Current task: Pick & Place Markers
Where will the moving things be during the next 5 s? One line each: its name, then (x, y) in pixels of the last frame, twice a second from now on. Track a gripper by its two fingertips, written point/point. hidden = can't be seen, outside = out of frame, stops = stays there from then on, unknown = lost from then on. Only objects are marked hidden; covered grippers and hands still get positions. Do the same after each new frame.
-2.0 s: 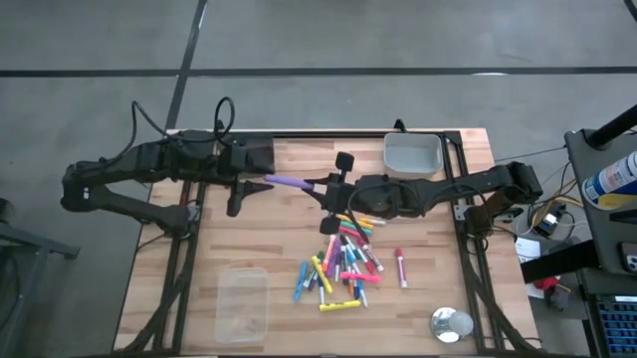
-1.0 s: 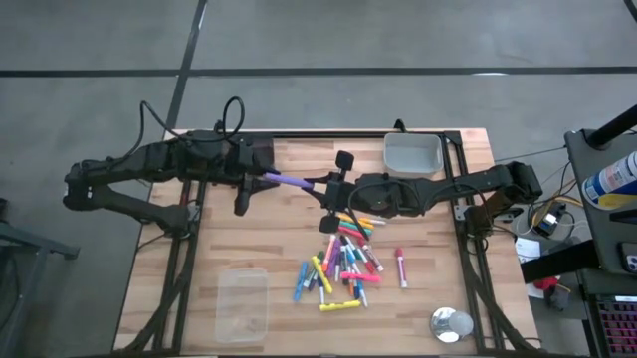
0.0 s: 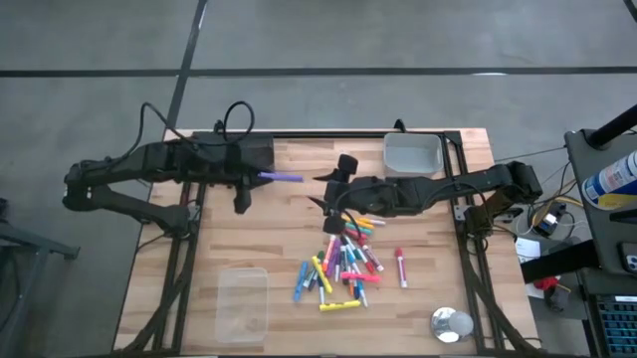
purple marker: (281, 177) (255, 155) (251, 136) (253, 137) (257, 138) (258, 142) stops
robot's left gripper: (272, 173)/(272, 177) (251, 154)/(253, 157) (249, 140)/(252, 142) (250, 136)/(253, 137) (251, 135)/(254, 137) (254, 138)/(257, 140) (254, 143)/(257, 144) stops
robot's right gripper: (310, 197)/(314, 180) (317, 205)/(322, 188) (321, 209)/(327, 193) stops

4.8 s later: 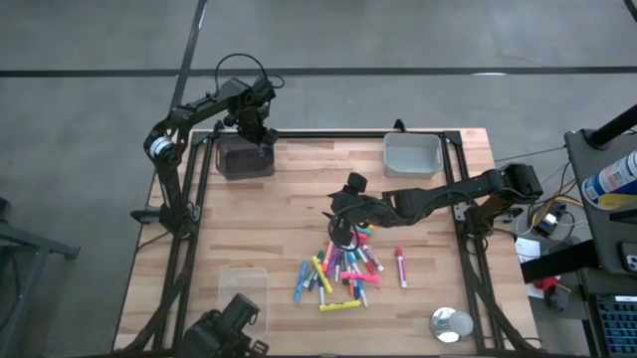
robot's left gripper: (253, 142)/(259, 145) (253, 142)/(258, 145) (251, 143)/(257, 146) (250, 145)/(255, 148) (246, 150)/(252, 152) (236, 152)/(242, 155) (236, 134)/(242, 138) (252, 132)/(256, 137) (272, 168)/(274, 175) (284, 186)/(284, 194) (290, 188)/(289, 196)
robot's right gripper: (323, 212)/(328, 197) (323, 212)/(328, 197) (323, 212)/(328, 197) (323, 212)/(328, 197) (323, 212)/(328, 197) (324, 213)/(329, 198) (330, 214)/(334, 199) (333, 223)/(336, 208) (346, 239)/(348, 224) (360, 246)/(366, 233) (375, 261)/(386, 252)

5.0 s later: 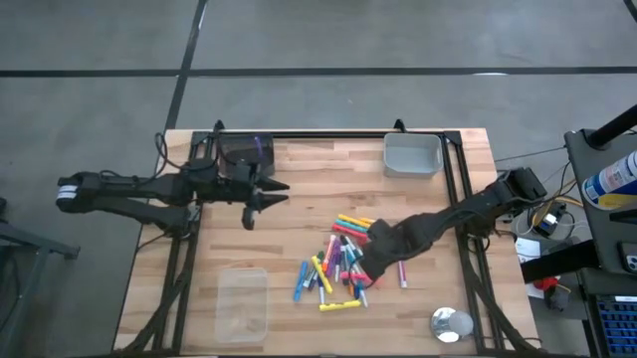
pink and white marker: (401, 268) (401, 268) (401, 268) hidden hidden hidden hidden hidden (375, 239) (363, 217) (352, 206)
robot's left gripper: (290, 188)/(289, 196) (291, 189)/(290, 198) (295, 190)/(294, 198) (298, 191)/(298, 200) (298, 191)/(298, 199) (298, 191)/(298, 200) (300, 192)/(300, 201) (301, 191)/(301, 199) (301, 193)/(301, 201) (311, 203)/(310, 211) (323, 205)/(320, 212)
robot's right gripper: (375, 261)/(386, 252) (387, 265)/(398, 256) (392, 268)/(404, 260) (395, 279)/(409, 275) (398, 280)/(411, 275) (397, 281)/(408, 277) (400, 281)/(405, 278) (398, 273)/(401, 271) (377, 249)/(380, 246) (359, 225)/(361, 222) (342, 213)/(344, 208)

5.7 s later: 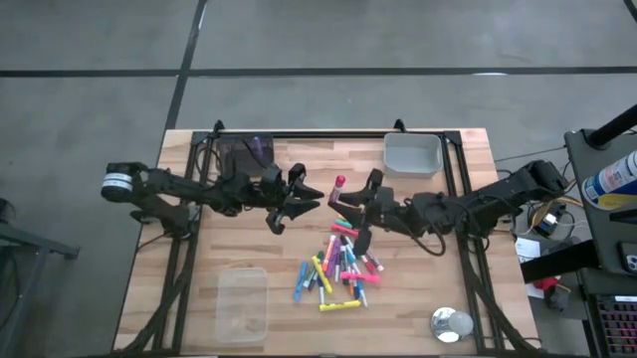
pink and white marker: (336, 190) (332, 188) (328, 187) (325, 186) (324, 186) (326, 187) (329, 191) (333, 196) (336, 202) stops
robot's left gripper: (323, 196)/(320, 203) (325, 196)/(322, 204) (325, 195)/(322, 202) (326, 194)/(324, 202) (325, 197)/(324, 201) (326, 197)/(324, 202) (328, 205)/(326, 209) (329, 208)/(328, 212) stops
robot's right gripper: (328, 202)/(330, 198) (324, 198)/(326, 194) (320, 198)/(321, 193) (318, 198)/(319, 194) (318, 199)/(319, 194) (321, 202)/(324, 193) (344, 202)/(346, 193) (362, 183)/(364, 176) (347, 195)/(352, 188) stops

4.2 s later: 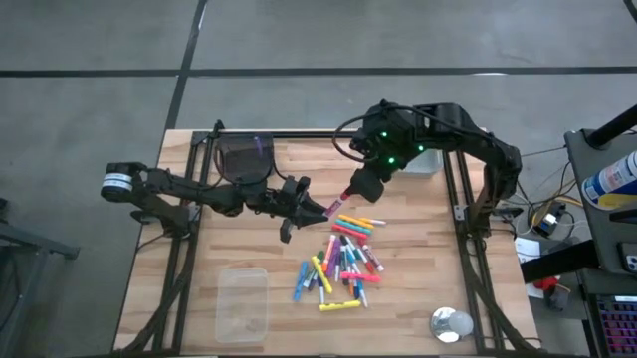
pink and white marker: (337, 204) (337, 203) (337, 203) (336, 203) (337, 203) (339, 201) (348, 188) (358, 161) (380, 135) (400, 116) (414, 126)
robot's left gripper: (330, 214)/(328, 218) (330, 213)/(329, 217) (330, 213)/(329, 217) (330, 213)/(329, 217) (330, 212)/(329, 217) (330, 206)/(328, 215) (324, 203)/(321, 213) (322, 220)/(317, 231) (322, 224)/(317, 235) stops
robot's right gripper: (347, 195)/(352, 188) (346, 196)/(351, 189) (344, 197)/(348, 191) (345, 196)/(347, 193) (345, 196)/(347, 193) (348, 195)/(350, 192) (355, 183)/(358, 180) (361, 149)/(364, 147) (383, 115)/(387, 114) (400, 109)/(403, 109) (420, 121)/(424, 120)

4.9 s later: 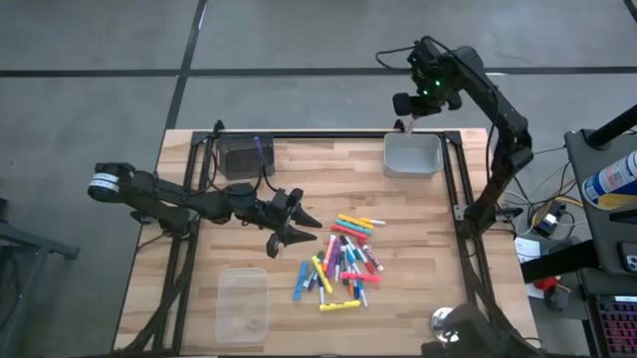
pink and white marker: (412, 124) (423, 133) (432, 140) (429, 141) (426, 143) (423, 144) stops
robot's right gripper: (414, 119)/(417, 118) (434, 130)/(438, 129) (428, 133)/(432, 133) (426, 136)/(430, 136) (422, 139)/(426, 138) (422, 138)/(425, 138) (422, 140)/(425, 140) stops

